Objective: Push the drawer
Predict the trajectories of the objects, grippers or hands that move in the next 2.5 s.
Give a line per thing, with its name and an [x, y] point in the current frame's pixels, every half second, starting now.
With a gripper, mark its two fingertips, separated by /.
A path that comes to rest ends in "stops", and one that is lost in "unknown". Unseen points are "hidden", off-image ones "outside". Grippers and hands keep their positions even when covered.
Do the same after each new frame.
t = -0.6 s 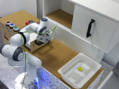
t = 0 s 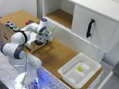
wooden drawer with black handle: [35, 40] [33, 39] [31, 38] [28, 36] [26, 34] [25, 33]
gripper: [46, 40]/[43, 39] [45, 40]/[43, 39] [42, 38]/[41, 37] [39, 36]/[38, 35] [36, 33]/[34, 33] [36, 32]/[33, 30]

